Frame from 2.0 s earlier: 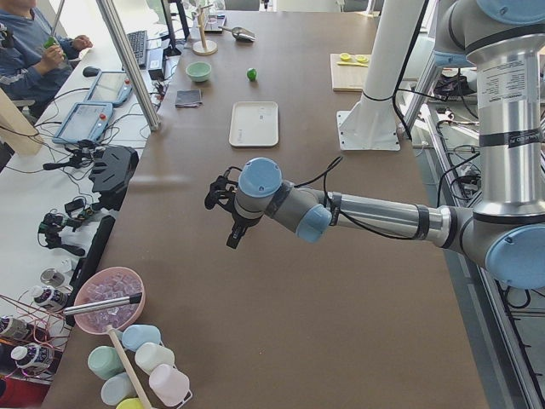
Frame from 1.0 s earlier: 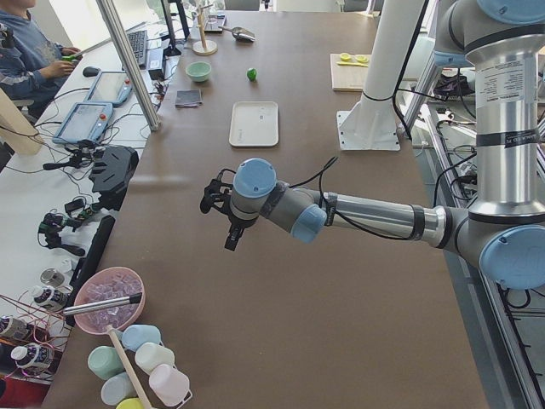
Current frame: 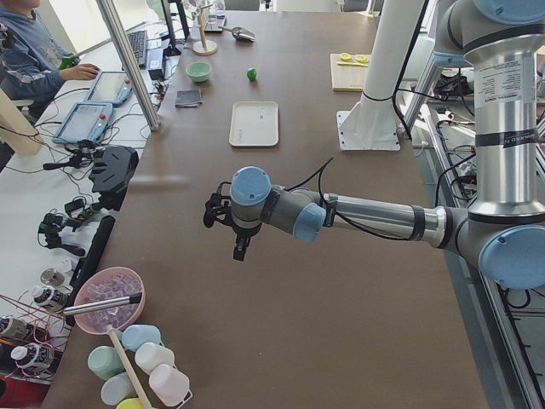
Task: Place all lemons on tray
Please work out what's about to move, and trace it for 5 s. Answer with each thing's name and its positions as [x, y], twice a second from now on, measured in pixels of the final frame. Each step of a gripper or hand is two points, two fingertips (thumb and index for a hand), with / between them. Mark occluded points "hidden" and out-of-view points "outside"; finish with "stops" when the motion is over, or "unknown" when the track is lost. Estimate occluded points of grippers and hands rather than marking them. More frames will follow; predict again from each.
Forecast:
yellow lemon: hidden hidden [241, 192] [241, 192] [241, 192] [241, 192] [241, 192] [241, 190] [241, 187] [238, 167] [238, 147]
left gripper: [238, 260]/[239, 257] [241, 269]/[241, 266] [242, 266]/[243, 264] [241, 235]/[242, 232] [242, 212]/[242, 208] [243, 196]/[243, 190] [242, 194]/[242, 186] [240, 197]/[240, 189] [241, 194]/[240, 186] [239, 174]/[237, 167] [241, 154]/[238, 147]
right gripper: outside outside outside [256, 26]/[258, 26] [255, 33]/[257, 33] [253, 44]/[254, 44] [252, 52]/[253, 52] [252, 56]/[254, 55] [251, 59]/[254, 57] [249, 61]/[255, 57] [247, 65]/[257, 60]

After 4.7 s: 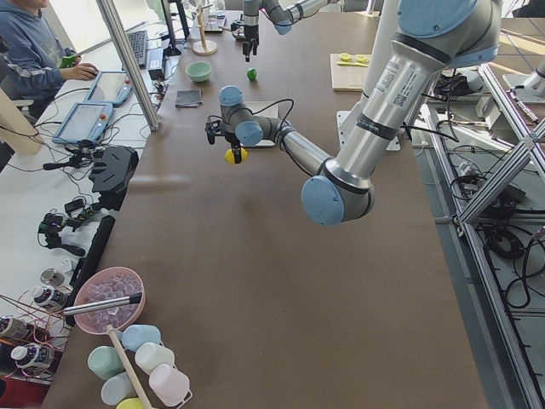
yellow lemon: [236, 156] [239, 140] [243, 125] [246, 122] [249, 125] [252, 128] [254, 130] [255, 133] stops
green lime: [251, 74] hidden hidden hidden hidden [244, 73] [245, 83] [246, 94] [247, 106] stops
left gripper: [238, 163]/[236, 156] [243, 147]/[240, 141] [247, 131]/[243, 125] [250, 129]/[247, 123] [253, 132]/[250, 126] [256, 134]/[253, 128] [256, 135]/[255, 128] [255, 135]/[255, 128] [254, 135]/[256, 127] [248, 149]/[252, 141] [243, 174]/[247, 166]
right gripper: [247, 61]/[255, 56] [248, 68]/[257, 63] [248, 74]/[259, 70] [246, 75]/[257, 72] [243, 74]/[253, 72] [239, 73]/[249, 72] [239, 82]/[250, 82] [240, 93]/[251, 92] [241, 105]/[252, 103] [241, 80]/[252, 76] [246, 57]/[255, 53]
human hand on the right: [75, 60]/[81, 59] [75, 60]/[81, 59] [75, 60]/[81, 59] [87, 56]/[94, 53] [103, 49]/[112, 46] [119, 42]/[130, 38] [122, 41]/[133, 37] [122, 41]/[133, 37] [123, 41]/[134, 38] [118, 40]/[128, 36] outside

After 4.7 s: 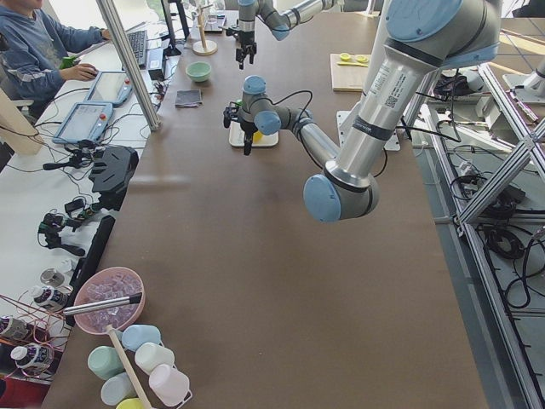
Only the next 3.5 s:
left gripper: [246, 155]/[250, 147] [241, 188]/[245, 180] [236, 221]/[241, 212] [235, 239]/[240, 231] [236, 251]/[240, 243] [236, 258]/[239, 252] [234, 261]/[236, 257] [234, 268]/[235, 266]
right gripper: [241, 69]/[252, 64] [250, 48]/[257, 44] [259, 27]/[263, 24] outside outside outside outside outside

